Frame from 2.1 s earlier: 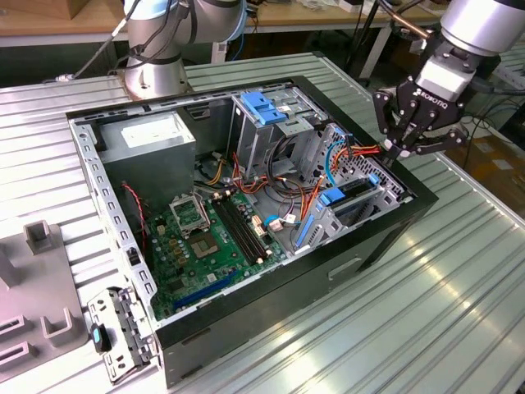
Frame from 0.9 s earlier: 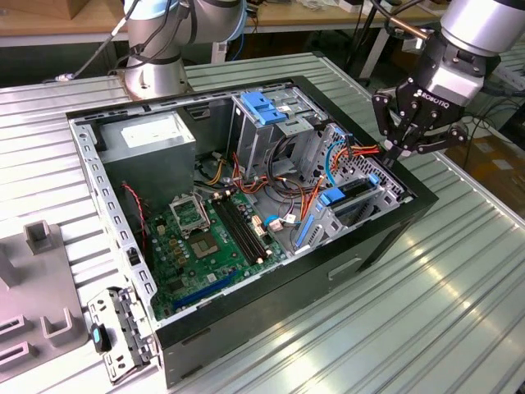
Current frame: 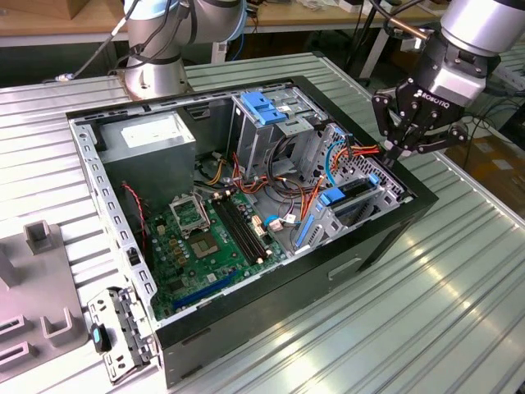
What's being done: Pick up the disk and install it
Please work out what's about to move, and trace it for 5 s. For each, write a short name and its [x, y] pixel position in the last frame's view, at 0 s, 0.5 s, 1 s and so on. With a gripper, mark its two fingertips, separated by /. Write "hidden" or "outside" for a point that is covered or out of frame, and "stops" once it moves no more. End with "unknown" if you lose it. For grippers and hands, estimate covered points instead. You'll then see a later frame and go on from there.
gripper: [389, 159]/[389, 159] [389, 159]/[389, 159] [388, 159]/[389, 159] [388, 159]/[389, 159] [388, 159]/[389, 159] [388, 157]/[389, 158] [385, 154]/[393, 157] [386, 148]/[395, 150] [381, 143]/[391, 145] [376, 141]/[389, 144] [375, 140]/[388, 143]

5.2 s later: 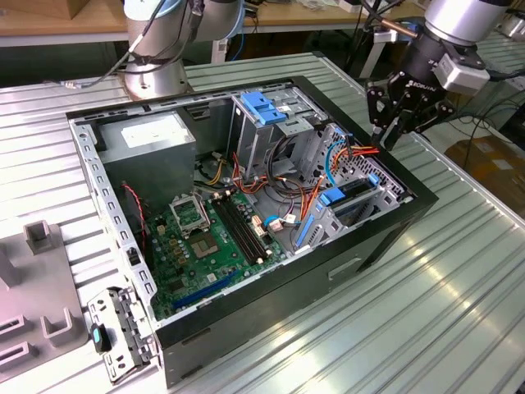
gripper: [374, 141]/[387, 143] [372, 144]/[385, 147] [372, 145]/[384, 147] [377, 145]/[381, 146] [377, 144]/[381, 145] [374, 145]/[379, 146] [374, 145]/[378, 146] stops

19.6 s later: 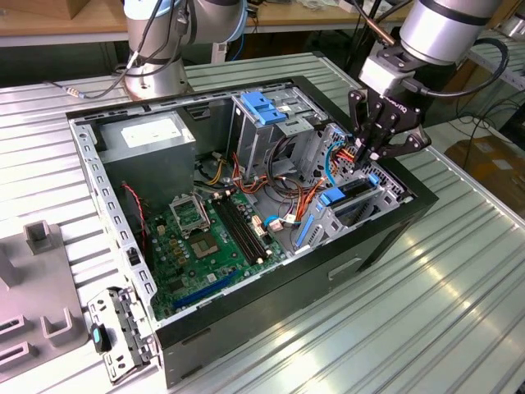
gripper: [362, 159]/[365, 162] [361, 161]/[364, 164] [361, 164]/[364, 167] [362, 168]/[365, 171] [361, 171]/[365, 174] stops

